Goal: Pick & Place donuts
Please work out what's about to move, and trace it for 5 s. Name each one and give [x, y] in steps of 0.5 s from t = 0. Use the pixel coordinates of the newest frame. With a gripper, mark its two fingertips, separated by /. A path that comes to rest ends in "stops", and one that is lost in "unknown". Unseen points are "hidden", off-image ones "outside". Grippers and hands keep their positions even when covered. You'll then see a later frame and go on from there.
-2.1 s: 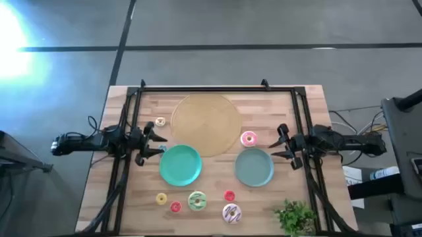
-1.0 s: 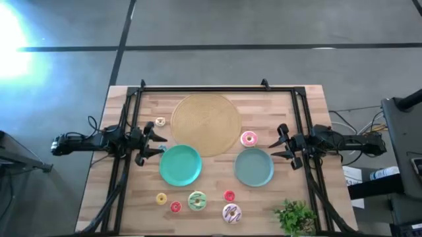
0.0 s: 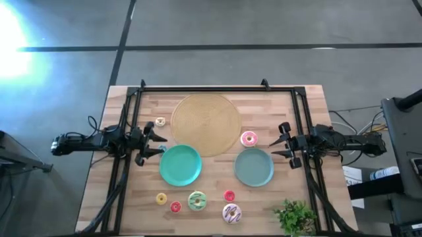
large pink donut: [249, 139] [249, 139] [249, 139] [249, 139] [249, 139] [249, 139] [249, 136] [249, 135] [253, 145] [256, 156] [258, 159]
robot's right gripper: [270, 151]/[269, 145] [271, 123]/[269, 123] [270, 121]/[268, 122] [260, 132]/[265, 134] [253, 137]/[261, 137] [250, 141]/[257, 139] [252, 139]/[252, 139] [254, 143]/[254, 143] [259, 160]/[259, 160] [259, 158]/[262, 156] [258, 158]/[263, 152]

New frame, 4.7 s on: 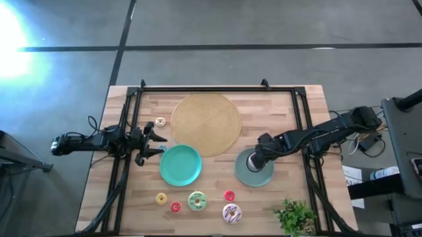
large purple striped donut: [231, 213] [231, 213] [231, 213] [231, 213] [232, 213] [249, 192] [258, 176] [259, 175] hidden hidden [260, 176]
robot's left gripper: [167, 142]/[164, 150] [167, 142]/[164, 150] [167, 142]/[164, 150] [167, 142]/[164, 150] [167, 142]/[164, 150] [167, 142]/[164, 150] [167, 142]/[164, 151] [167, 142]/[165, 151] [167, 142]/[165, 151] [161, 135]/[155, 139] [160, 127]/[154, 128]
robot's right gripper: [260, 158]/[265, 155] [248, 164]/[250, 156] [237, 187]/[240, 180] [236, 214]/[238, 205] [235, 213]/[237, 205] [247, 191]/[248, 191] [261, 176]/[262, 176] [261, 176]/[267, 172] [259, 169]/[267, 164] [257, 169]/[264, 164] [255, 166]/[263, 162]

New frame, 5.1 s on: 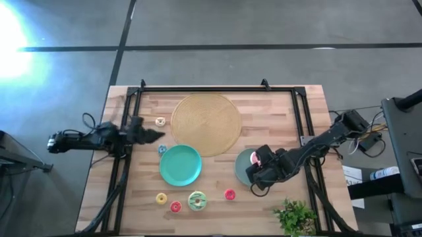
large green striped donut: [197, 201] [197, 201] [197, 201] [197, 201] [197, 201] [201, 197] [229, 168] [246, 166] stops
robot's left gripper: [166, 135]/[163, 134] [173, 157]/[174, 159] [181, 176]/[185, 180] [190, 196]/[196, 200] [191, 197]/[197, 201] [199, 196]/[200, 196] [229, 167]/[229, 167] [247, 161]/[247, 161] [243, 161]/[246, 165] [239, 160]/[242, 164] [229, 146]/[232, 152]
robot's right gripper: [255, 165]/[262, 161] [251, 155]/[259, 152] [249, 150]/[254, 143] [250, 150]/[254, 142] [249, 148]/[253, 141] [249, 147]/[253, 139] [261, 137]/[266, 131] [264, 134]/[269, 128] [264, 133]/[269, 127] [262, 133]/[267, 126] [260, 134]/[266, 127]

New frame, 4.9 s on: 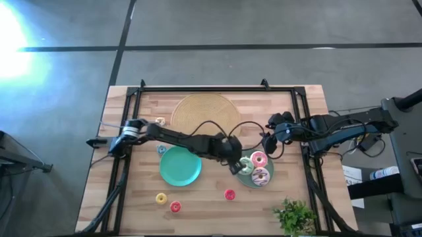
small white donut: [160, 122] [160, 122] [160, 122] [160, 122] [162, 121] [170, 120] [174, 141] [178, 157] stops
robot's left gripper: [234, 150]/[237, 155] [192, 139]/[196, 142] [158, 124]/[163, 124] [155, 120]/[159, 120] [157, 122]/[161, 122] [171, 122]/[171, 122] [176, 154]/[176, 154] [174, 154]/[177, 156] [171, 152]/[175, 155] [166, 147]/[170, 149] [158, 149]/[163, 150]
robot's right gripper: [261, 134]/[266, 127] [260, 134]/[265, 127] [252, 135]/[257, 129] [249, 138]/[254, 132] [248, 138]/[254, 132] [248, 137]/[254, 132] [248, 136]/[254, 130] [248, 136]/[253, 130] [248, 137]/[253, 131] [245, 141]/[250, 135] [244, 140]/[249, 134]

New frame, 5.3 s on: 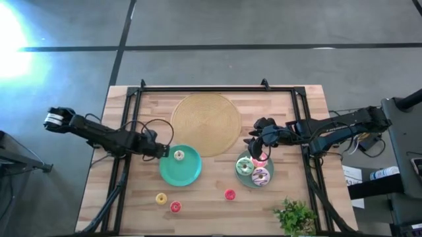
small yellow donut: [161, 199] [161, 199] [161, 199] [161, 199] [161, 199] [161, 199] hidden [161, 199] [163, 197] [171, 188] [177, 177]
robot's left gripper: [158, 150]/[162, 151] [162, 148]/[163, 148] [170, 144]/[170, 144] [172, 161]/[172, 161] [168, 163]/[172, 165] [176, 181]/[179, 185] [158, 194]/[162, 197] [156, 196]/[160, 199] [158, 198]/[162, 200] [173, 188]/[173, 188] [174, 180]/[174, 180]

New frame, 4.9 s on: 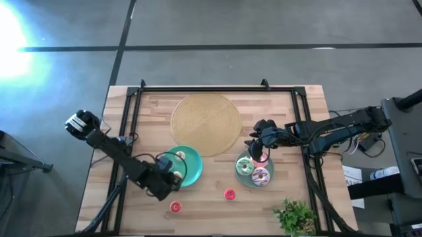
small hot pink donut: [229, 195] [229, 195] [229, 195] [229, 195] [229, 195] hidden [212, 184] [193, 179] [189, 178] stops
robot's left gripper: [176, 177]/[176, 177] [172, 181]/[175, 182] [178, 194]/[180, 197] [167, 198]/[170, 200] [165, 187]/[168, 190] [165, 186]/[167, 189] [164, 187]/[167, 190] [160, 191]/[163, 193] [166, 189]/[168, 191] [166, 206]/[168, 208] [171, 208]/[174, 210]
robot's right gripper: [245, 142]/[250, 136] [245, 142]/[250, 136] [245, 144]/[250, 138] [243, 173]/[244, 166] [231, 193]/[232, 184] [230, 199]/[231, 190] [221, 190]/[221, 190] [192, 176]/[193, 175] [190, 181]/[192, 173] [196, 174]/[198, 165] [197, 174]/[200, 165]

